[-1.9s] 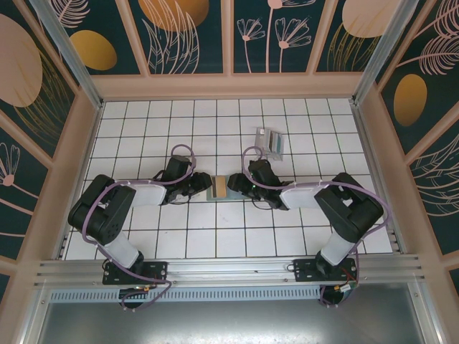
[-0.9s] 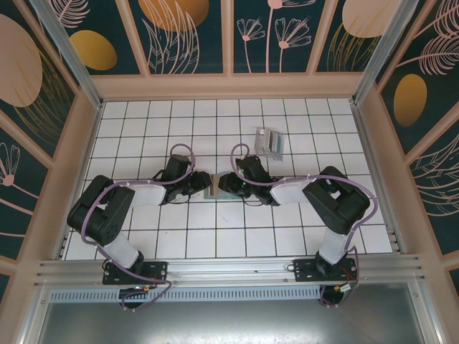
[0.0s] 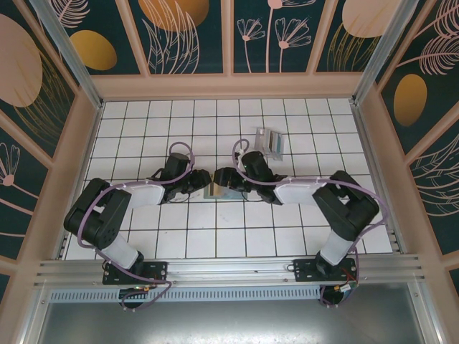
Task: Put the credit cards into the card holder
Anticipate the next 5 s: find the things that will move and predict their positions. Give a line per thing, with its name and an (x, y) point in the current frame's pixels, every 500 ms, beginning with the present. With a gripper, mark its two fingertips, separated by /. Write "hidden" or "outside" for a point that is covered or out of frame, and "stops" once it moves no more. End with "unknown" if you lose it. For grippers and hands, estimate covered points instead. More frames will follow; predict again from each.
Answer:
robot's right gripper: (214, 177)/(223, 180) (234, 178)/(244, 182) (234, 185)/(244, 188) (233, 188)/(242, 191) (231, 187)/(239, 191) (229, 185)/(238, 189) (229, 188)/(240, 191) (231, 187)/(242, 190) (230, 187)/(239, 190) (230, 188)/(236, 189) (231, 186)/(235, 187)

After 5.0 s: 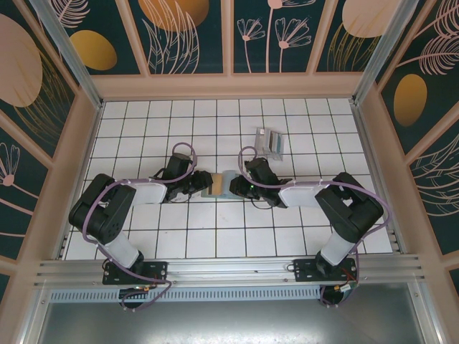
robot's left gripper: (206, 183)/(212, 180) (206, 183)/(212, 180) (206, 183)/(212, 180) (207, 183)/(213, 180) (205, 181)/(211, 178) (201, 181)/(207, 177) (202, 178)/(207, 175) (202, 177)/(207, 173) (191, 176)/(198, 173) (175, 171)/(195, 165) (169, 171)/(191, 165)
robot's right gripper: (231, 186)/(235, 187) (232, 184)/(234, 185) (227, 181)/(233, 183) (224, 181)/(233, 184) (221, 179)/(230, 182) (221, 180)/(231, 184) (214, 173)/(226, 178) (220, 172)/(234, 176) (242, 156)/(257, 159) (258, 132)/(281, 137) (265, 137)/(288, 140)

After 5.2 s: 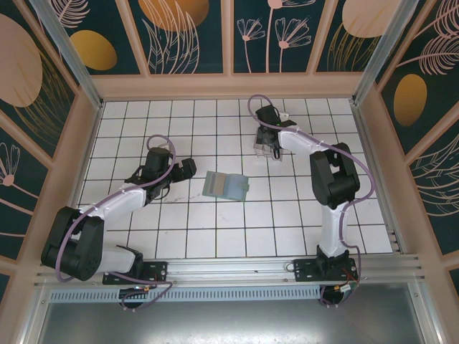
gold credit card: hidden hidden hidden hidden hidden (247, 162) (232, 182) (232, 184) (229, 185) (225, 186) (222, 184)
clear plastic card stand: (269, 144) (270, 144) (277, 145) stops
robot's left gripper: (169, 171)/(191, 165) (170, 172)/(191, 166) (172, 173)/(193, 167) (174, 173)/(194, 167) (176, 173)/(196, 167) (196, 177)/(211, 171) (199, 181)/(213, 175) (199, 181)/(214, 175) stops
robot's right gripper: (267, 137)/(290, 141) (269, 135)/(291, 137) (275, 136)/(283, 137) (277, 137)/(277, 137) (271, 134)/(272, 134) (248, 167)/(248, 167) (235, 178)/(235, 178) (235, 181)/(235, 181) (233, 182)/(233, 182) (230, 183)/(230, 183) (225, 181)/(226, 181)

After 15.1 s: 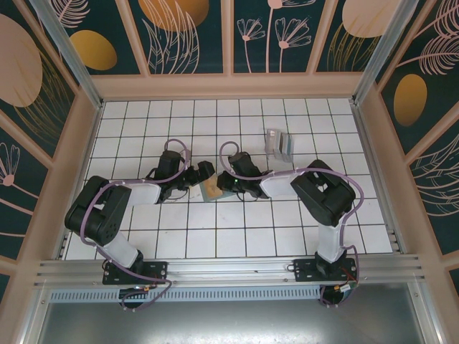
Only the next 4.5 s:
gold credit card: (213, 187) (208, 189) (207, 189) (207, 189) (206, 190) (204, 191) (204, 191) (206, 191) (211, 189) (214, 188)
robot's left gripper: (198, 179)/(214, 170) (199, 178)/(214, 169) (192, 181)/(209, 173) (186, 189)/(203, 179) stops
robot's right gripper: (219, 182)/(220, 183) (212, 186)/(215, 186) (218, 179)/(224, 180) (237, 183)/(246, 182) (237, 181)/(246, 175) (234, 187)/(240, 179) (238, 191)/(244, 182) (234, 197)/(237, 190) (240, 189)/(240, 187) (239, 183)/(245, 175)

